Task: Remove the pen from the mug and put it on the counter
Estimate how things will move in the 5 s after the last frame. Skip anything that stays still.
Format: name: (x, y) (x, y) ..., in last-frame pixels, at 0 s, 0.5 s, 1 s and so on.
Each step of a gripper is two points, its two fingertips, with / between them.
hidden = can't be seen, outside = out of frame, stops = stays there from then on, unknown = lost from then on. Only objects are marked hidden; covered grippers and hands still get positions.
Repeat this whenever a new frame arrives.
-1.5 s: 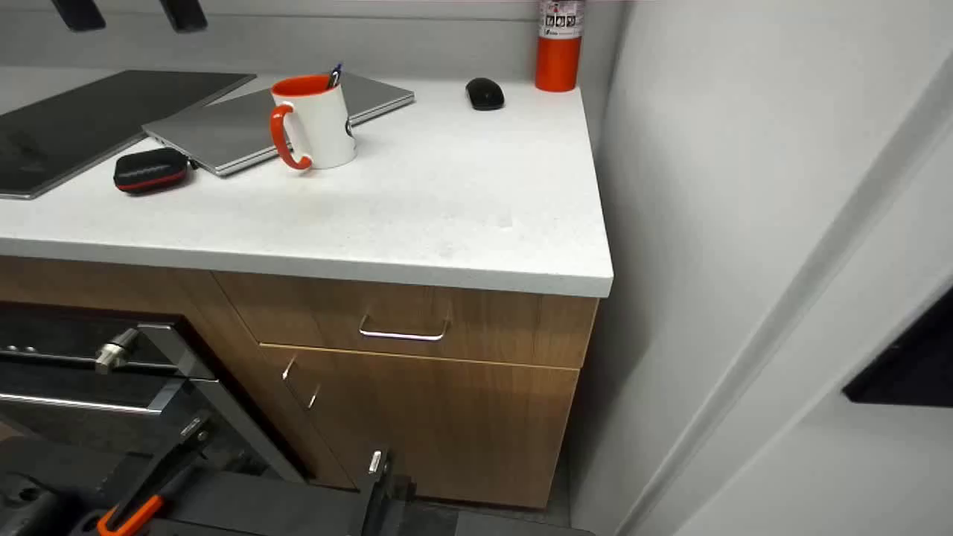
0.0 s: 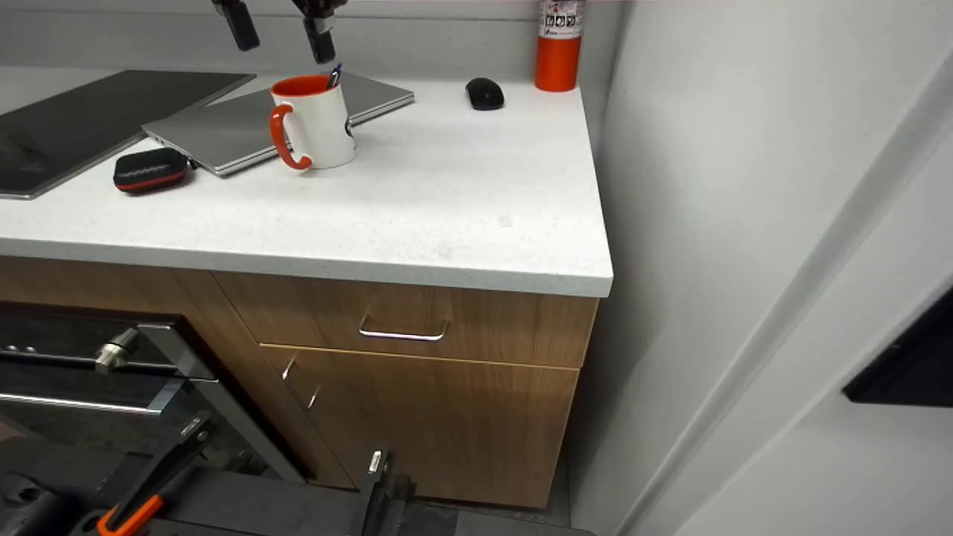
black pen: (322, 110) (322, 110) (322, 110) (322, 110) (322, 110) (322, 110) (323, 102) (326, 89) (331, 10) (421, 29) (441, 63)
gripper: (324, 57)/(253, 47) (330, 63)/(261, 49) (369, 75)/(311, 54) (375, 82)/(319, 60) (365, 89)/(306, 64) (356, 93)/(310, 71) (342, 86)/(331, 81) (341, 65)/(333, 62) outside outside (445, 2)/(436, 3)

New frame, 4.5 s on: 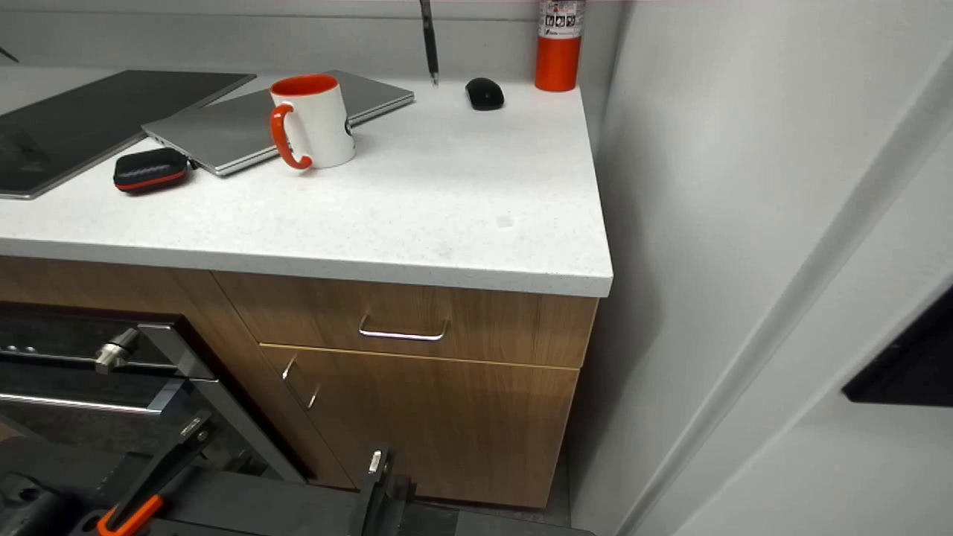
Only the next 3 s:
black pen: (427, 30) (441, 66) (442, 113) (445, 144) (449, 153) (469, 168) (476, 170)
gripper: outside (445, 5)/(437, 6) (453, 71)/(445, 73) (463, 111)/(456, 111) (474, 125)/(467, 125) (485, 125)/(451, 125) (490, 118)/(443, 118)

